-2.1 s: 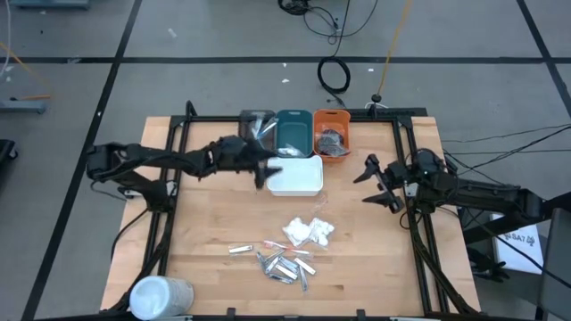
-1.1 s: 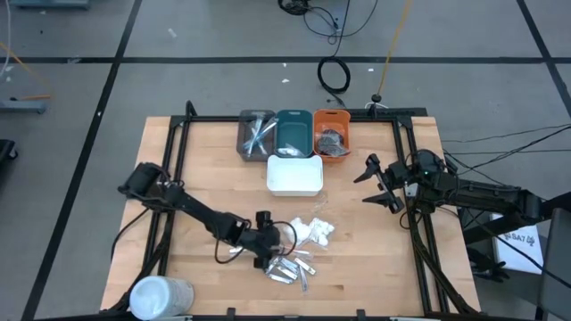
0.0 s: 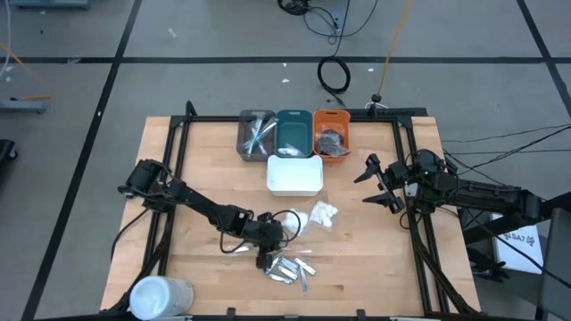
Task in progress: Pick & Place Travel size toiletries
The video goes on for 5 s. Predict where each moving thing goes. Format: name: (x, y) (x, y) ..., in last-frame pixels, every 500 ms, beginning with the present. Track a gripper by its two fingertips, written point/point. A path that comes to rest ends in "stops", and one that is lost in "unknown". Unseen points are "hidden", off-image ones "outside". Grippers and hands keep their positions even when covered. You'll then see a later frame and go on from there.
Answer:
wrapped toothbrush: (287, 251) (277, 204) (267, 158) (258, 122) (256, 128) hidden hidden hidden (251, 134) stops
robot's left gripper: (281, 246)/(281, 248) (277, 231)/(277, 233) (251, 152)/(253, 153) (247, 131)/(248, 132) (241, 134)/(252, 136) (267, 141)/(278, 148) (273, 137)/(282, 145) (277, 148)/(285, 161) (233, 146)/(244, 159) (224, 156)/(235, 164) (224, 156)/(235, 165)
robot's right gripper: (364, 198)/(355, 181) (364, 198)/(355, 181) (362, 195)/(354, 178) (361, 195)/(353, 179) (361, 195)/(353, 179) (342, 201)/(340, 185) (333, 212)/(331, 197) (330, 216)/(329, 201) (330, 216)/(329, 201) (330, 213)/(329, 207) (330, 208)/(330, 208)

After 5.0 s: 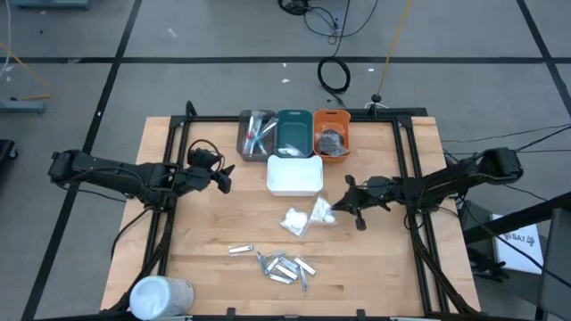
bag of cotton balls: (322, 211) (311, 192) (301, 160) (294, 136) (294, 139) stops
robot's left gripper: (224, 156)/(235, 165) (224, 156)/(235, 165) (226, 155)/(237, 163) (226, 155)/(237, 163) (225, 155)/(237, 163) (264, 185)/(268, 200) (292, 214)/(294, 230) (285, 207)/(291, 221) (284, 208)/(291, 220) (287, 212)/(294, 224) (292, 220)/(292, 221)
robot's right gripper: (330, 208)/(330, 208) (326, 190)/(326, 190) (304, 147)/(304, 147) (305, 132)/(305, 132) (303, 136)/(307, 128) (317, 150)/(317, 139) (344, 166)/(343, 153) (353, 183)/(351, 171) stops

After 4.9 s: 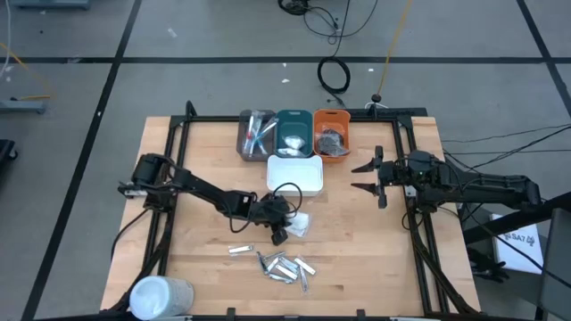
bag of cotton balls: (297, 224) (302, 198) (297, 149) (295, 132) (294, 123) (290, 126) (284, 126) stops
robot's left gripper: (291, 220)/(292, 223) (295, 199)/(295, 199) (291, 151)/(291, 152) (292, 128)/(292, 128) (290, 127)/(290, 128) (285, 123)/(294, 130) (284, 123)/(292, 135) (266, 221)/(267, 235) (244, 244)/(246, 254) (243, 244)/(245, 253) (251, 236)/(251, 238)

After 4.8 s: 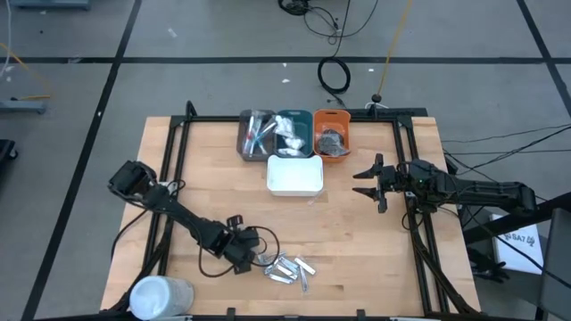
silver nail clipper: hidden hidden (286, 191) (295, 177) stops
robot's left gripper: (247, 241)/(247, 245) (263, 222)/(263, 224) (286, 187)/(287, 189) (295, 176)/(295, 177) (298, 177)/(298, 179) (297, 173)/(297, 176) (297, 170)/(298, 177) (302, 188)/(302, 196) (279, 234)/(280, 242) (269, 253)/(271, 260) (269, 256)/(271, 263)

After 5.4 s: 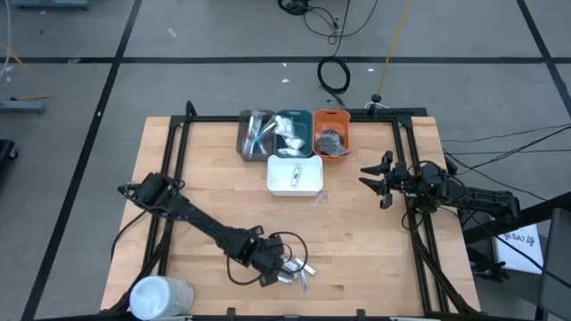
silver nail clipper: hidden hidden hidden hidden (298, 232) (301, 189) (294, 170) (284, 176) stops
robot's left gripper: (272, 253)/(274, 260) (270, 251)/(272, 258) (269, 249)/(270, 253) (278, 243)/(278, 244) (297, 231)/(297, 232) (302, 192)/(302, 193) (293, 171)/(293, 171) (290, 167)/(291, 171) (288, 201)/(288, 205) (272, 256)/(275, 262) (261, 278)/(263, 288)

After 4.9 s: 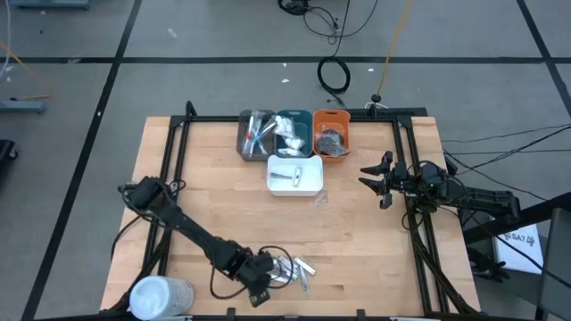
robot's left gripper: (262, 278)/(266, 288) (250, 264)/(251, 275) (263, 248)/(258, 257) (272, 259)/(266, 268) (271, 258)/(270, 260) (277, 253)/(276, 255) (296, 231)/(295, 234) (302, 189)/(302, 191) (299, 170)/(299, 173) (298, 173)/(298, 177) (298, 164)/(301, 181)

